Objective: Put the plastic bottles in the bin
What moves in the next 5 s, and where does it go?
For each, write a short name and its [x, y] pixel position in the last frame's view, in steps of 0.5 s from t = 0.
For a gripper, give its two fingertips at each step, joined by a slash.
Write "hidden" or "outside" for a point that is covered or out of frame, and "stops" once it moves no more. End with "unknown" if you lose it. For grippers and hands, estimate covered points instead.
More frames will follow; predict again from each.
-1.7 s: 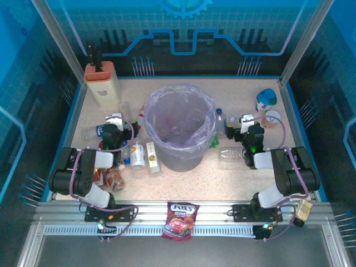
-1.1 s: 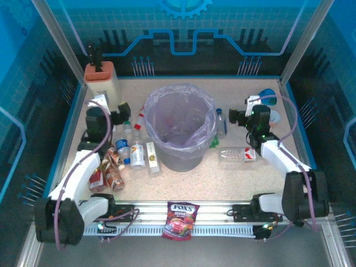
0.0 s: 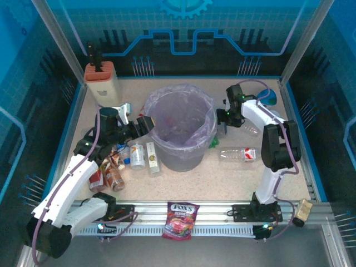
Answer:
clear bottle with blue cap: [221, 123] [221, 122] [236, 90] [195, 104] [177, 123] hidden hidden hidden hidden hidden hidden
small clear bottle with white cap: [245, 126] [245, 126] [245, 126] hidden hidden [245, 126] [245, 126] [245, 126] [245, 126] [246, 126] [249, 118]
robot's left gripper: [142, 128]/[153, 123] [143, 128]/[154, 123] [144, 128]/[155, 123] [149, 128]/[160, 123] [151, 127]/[163, 123] [151, 127]/[163, 123] [151, 127]/[163, 123] [151, 126]/[163, 122] stops
robot's right gripper: [216, 123]/[229, 125] [217, 125]/[225, 126] [233, 96]/[240, 96] [193, 103]/[200, 99] [181, 132]/[188, 127] [177, 146]/[187, 139] [174, 135]/[187, 126] [219, 102]/[236, 97] [247, 118]/[261, 112] [240, 128]/[251, 123] [240, 130]/[249, 127]

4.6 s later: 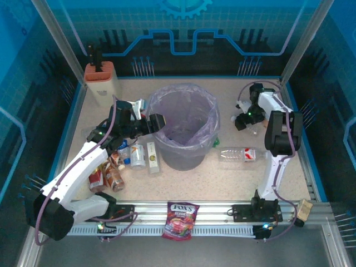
small clear bottle with white cap: [246, 126] [250, 116] [254, 107] [223, 81] [192, 105] [188, 124] [189, 131] [190, 136] stops
robot's right gripper: [240, 129]/[251, 124] [241, 130]/[249, 127] [244, 111]/[253, 110] [216, 87]/[225, 83] [184, 117]/[192, 111] [181, 136]/[190, 131] [178, 143]/[191, 135] [176, 121]/[191, 112] [233, 107]/[255, 112] [251, 142]/[261, 160] [248, 144]/[252, 161]

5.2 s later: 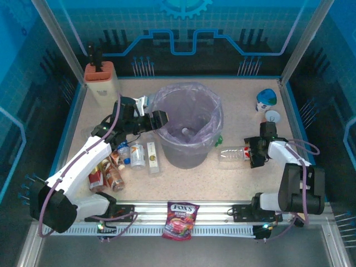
clear bottle with red and white label: [244, 154] [244, 153] [255, 132] [247, 93] [212, 98] [184, 113] [183, 122] [184, 128] stops
green bottle with yellow cap: [214, 135] [214, 135] [215, 134] [215, 134] [215, 133] [215, 133] [215, 133] [215, 133] [216, 131] [217, 129] [218, 129]
robot's left gripper: [156, 122]/[167, 118] [156, 121]/[168, 118] [156, 121]/[168, 117] [156, 121]/[168, 117] [156, 121]/[168, 117] [156, 121]/[168, 117] [156, 121]/[168, 117] [155, 121]/[167, 117] [159, 107]/[170, 104] [156, 104]/[168, 102] [154, 105]/[166, 103]
robot's right gripper: [247, 146]/[250, 162] [247, 148]/[250, 160] [259, 125]/[264, 136] [248, 80]/[258, 87] [195, 77]/[207, 76] [175, 111]/[184, 105] [177, 129]/[185, 124] [173, 133]/[189, 124] [172, 115]/[189, 106] [224, 73]/[245, 70] [228, 107]/[244, 110]

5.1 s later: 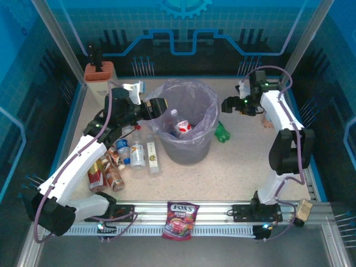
gray bin with plastic liner: [184, 122] [185, 121] [187, 121] [187, 121] [188, 121] stops
green bottle with yellow cap: [218, 129] [219, 131] [224, 130] [239, 121] [251, 99] [238, 88] [213, 100] [187, 112] [187, 122] hidden hidden
robot's left gripper: [153, 105]/[166, 103] [153, 108]/[166, 105] [148, 109]/[162, 106] [151, 121]/[165, 117] [155, 120]/[168, 117] [159, 120]/[172, 117] [162, 120]/[175, 117] [162, 119]/[175, 117] [161, 119]/[175, 117] [155, 118]/[172, 117] [117, 114]/[138, 110]
robot's right gripper: [224, 111]/[239, 113] [210, 123]/[224, 125] [214, 129]/[224, 130] [229, 121]/[238, 124] [251, 91]/[260, 95] [232, 75]/[241, 76] [195, 85]/[205, 84] [179, 110]/[189, 108] [178, 125]/[190, 124] [177, 117]/[191, 113] [177, 108]/[190, 104]

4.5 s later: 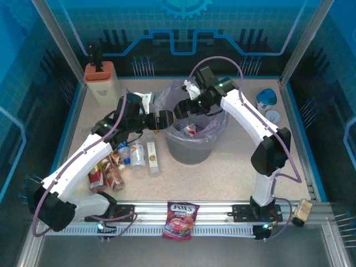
blue-label bottle with white cap: [98, 131] [98, 131] [98, 131] [98, 131] [98, 132] [96, 126] [98, 105] [130, 82] [189, 92] [192, 120] [192, 130]
robot's left gripper: [155, 118]/[172, 117] [116, 114]/[137, 110] [86, 137]/[97, 120] [93, 139]/[98, 121] [97, 138]/[101, 124] [98, 134]/[102, 123] [87, 108]/[92, 98] [126, 81]/[137, 77] [190, 92]/[201, 94] [190, 120]/[200, 122] [190, 124]/[206, 128]
robot's right gripper: [177, 116]/[191, 113] [177, 108]/[190, 104] [179, 104]/[188, 99] [189, 104]/[197, 100] [196, 105]/[206, 102] [216, 102]/[228, 103] [224, 110]/[233, 115] [221, 113]/[228, 118] [216, 114]/[224, 118] stops

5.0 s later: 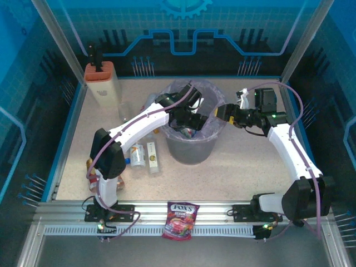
clear bottle with green neck band: [126, 117] [126, 117] [126, 117] [126, 117] [126, 117] [125, 117] [129, 112] [139, 97] [149, 82] [186, 96] [193, 113]
robot's left gripper: [190, 124]/[206, 128] [188, 116]/[206, 122] [135, 86]/[157, 86] [109, 113]/[127, 106] [116, 122]/[133, 115] [120, 124]/[132, 119] [121, 122]/[130, 118] [121, 103]/[130, 99] [139, 84]/[150, 84] [179, 99]/[189, 103] [186, 116]/[195, 120]

